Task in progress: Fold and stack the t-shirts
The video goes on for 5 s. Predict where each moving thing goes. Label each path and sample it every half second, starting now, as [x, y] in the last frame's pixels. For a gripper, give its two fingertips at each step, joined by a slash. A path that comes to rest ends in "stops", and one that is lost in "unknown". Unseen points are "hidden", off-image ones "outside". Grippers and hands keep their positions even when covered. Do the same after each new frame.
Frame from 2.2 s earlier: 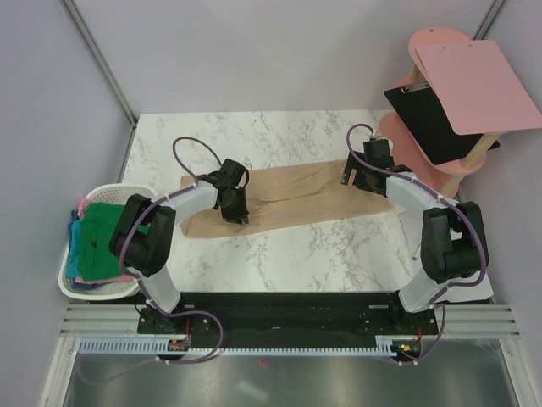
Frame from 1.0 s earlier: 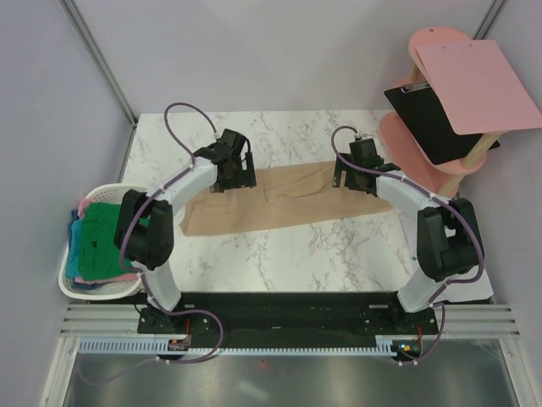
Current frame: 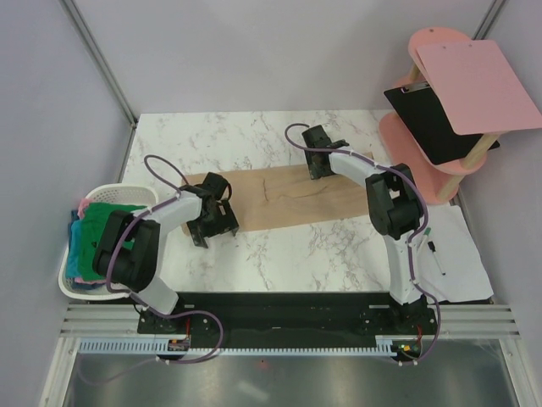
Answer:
tan t-shirt: [284, 198] [290, 194] [290, 201] [283, 207] [283, 207] [283, 207] [274, 202] stops
robot's left gripper: [207, 245]/[232, 234] [202, 233]/[226, 221] [206, 187]/[229, 178] [205, 193]/[229, 183] [242, 246]/[265, 240] [275, 266]/[276, 266] [249, 255]/[251, 254] [246, 251]/[264, 248] [275, 270]/[289, 271] [285, 267]/[296, 268] [294, 267]/[294, 267]
robot's right gripper: [323, 175]/[346, 169] [329, 181]/[347, 177] [321, 211]/[345, 203] [314, 211]/[341, 203] [319, 214]/[346, 209] [323, 216]/[350, 215] [321, 244]/[347, 246] [318, 248]/[342, 251] stops

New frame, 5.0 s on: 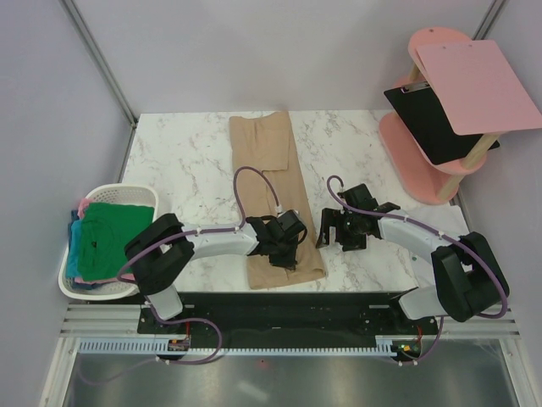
tan t-shirt: [274, 201] [274, 201] [274, 201] [274, 201] [274, 201] [273, 198] [271, 185] [269, 174] [268, 171] stops
robot's left gripper: [294, 267]/[294, 267] [288, 268]/[293, 268] [239, 290]/[263, 287] [229, 292]/[255, 288] [242, 281]/[263, 276] [258, 277]/[258, 277] [258, 242]/[258, 242] [249, 209]/[249, 209] [248, 189]/[252, 188] [225, 203]/[251, 194] [232, 228]/[253, 219]
robot's right gripper: [317, 246]/[341, 250] [315, 248]/[339, 251] [314, 266]/[332, 269] [307, 271]/[323, 273] [305, 270]/[321, 273] [319, 272]/[319, 272] [313, 236]/[313, 236] [295, 192]/[295, 192] [291, 170]/[292, 170] [301, 180]/[327, 178] [300, 204]/[323, 205]

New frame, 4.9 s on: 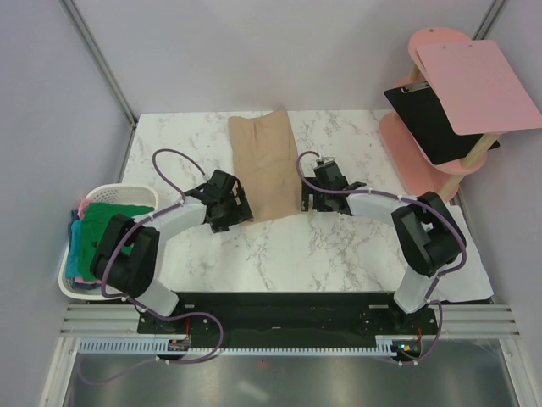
tan t-shirt: [268, 168] [272, 171] [280, 186] [283, 182] [284, 173] [285, 163] [285, 159] [285, 157] [287, 161] [286, 166] [279, 188]
robot's left gripper: [229, 228]/[252, 219] [250, 219]/[250, 219] [254, 233]/[254, 233] [261, 219]/[261, 219] [261, 169]/[261, 169] [257, 149]/[257, 149] [245, 144]/[258, 135] [241, 172]/[258, 161] [254, 180]/[270, 171] [262, 184]/[262, 184] [244, 220]/[255, 216]
robot's right gripper: [303, 206]/[327, 206] [302, 206]/[303, 206] [310, 229]/[310, 229] [317, 219]/[317, 219] [302, 173]/[302, 173] [307, 147]/[307, 147] [291, 132]/[311, 132] [304, 152]/[328, 153] [313, 159]/[337, 161] [316, 144]/[341, 148] [313, 166]/[337, 168]

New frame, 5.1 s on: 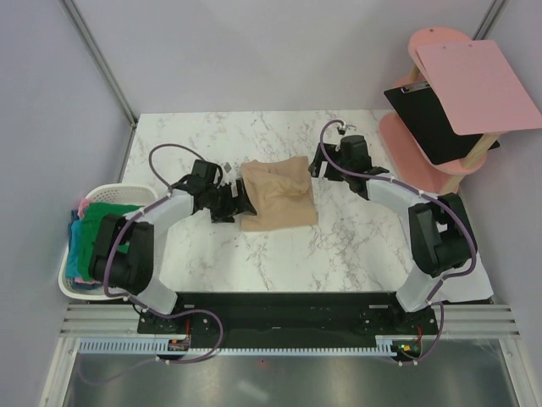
tan t-shirt: [278, 194] [278, 194] [278, 194] [278, 194] [278, 194] [279, 194] [279, 194] [279, 194] [277, 185] stops
robot's left gripper: [235, 219]/[256, 213] [232, 187]/[255, 181] [245, 174]/[254, 172] [250, 175]/[250, 175] [250, 175]/[250, 175] [245, 182]/[245, 182] [243, 183]/[243, 183] [247, 170]/[247, 170] [239, 161]/[248, 157] [223, 166]/[245, 159] [283, 183]/[283, 183]
robot's right gripper: [310, 169]/[332, 171] [304, 182]/[319, 185] [298, 193]/[304, 194] [297, 187]/[305, 189] [299, 185]/[301, 186] [305, 175]/[305, 175] [317, 181]/[317, 181] [310, 168]/[310, 168] [298, 149]/[301, 149] [303, 147]/[328, 149] [308, 166]/[329, 167]

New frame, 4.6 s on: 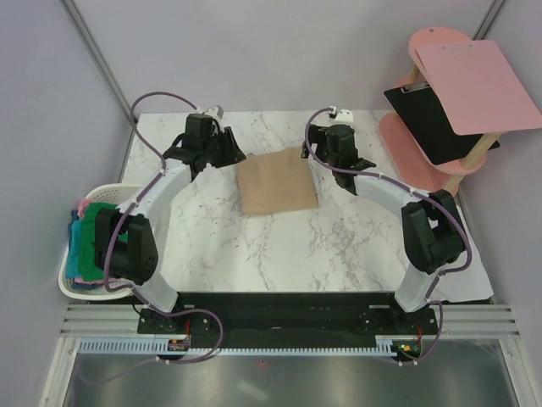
tan t-shirt: [276, 182] [276, 182] [276, 182] [269, 182] [238, 179] [200, 177] [191, 176] stops
robot's left gripper: [237, 160]/[245, 158] [295, 184]/[295, 184] [330, 180]/[330, 180] [310, 186]/[310, 186] [270, 180]/[270, 180] [221, 183]/[221, 183] [188, 177]/[188, 177] [232, 168]/[232, 168] [190, 166]/[204, 161] [180, 177]/[203, 167] [189, 188]/[208, 177]
robot's right gripper: [304, 145]/[329, 147] [312, 170]/[336, 171] [345, 156]/[371, 163] [349, 158]/[375, 166] [346, 163]/[372, 170] [343, 167]/[368, 174] [341, 170]/[366, 177] [339, 170]/[364, 177] [326, 177]/[350, 183] [272, 185]/[292, 184] [244, 185]/[263, 183]

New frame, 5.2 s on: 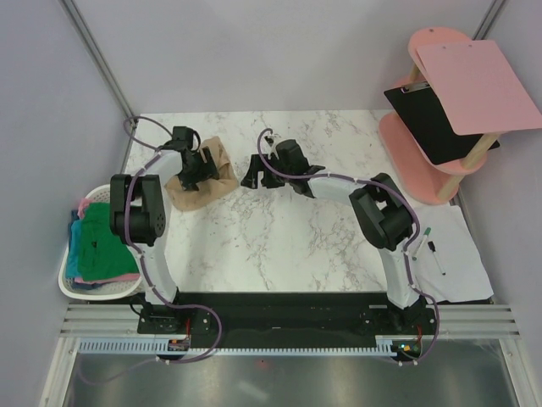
tan t-shirt: [201, 175] [203, 177] [204, 178] [208, 179] [213, 179] stops
robot's left gripper: [199, 188]/[219, 179] [195, 186]/[217, 177] [198, 184]/[202, 182] [202, 200]/[202, 200] [204, 201]/[204, 201] [204, 201]/[204, 201] [204, 201]/[204, 201] [204, 201]/[204, 201] [204, 201]/[204, 201] [208, 193]/[208, 193] [238, 161]/[238, 161]
robot's right gripper: [242, 184]/[261, 182] [224, 172]/[238, 169] [226, 186]/[236, 185] [230, 189]/[230, 189] [244, 199]/[244, 199] [244, 199]/[259, 196] [230, 183]/[242, 181] [236, 188]/[236, 188] [243, 187]/[244, 187] [251, 194]/[272, 190] [270, 188]/[293, 185]

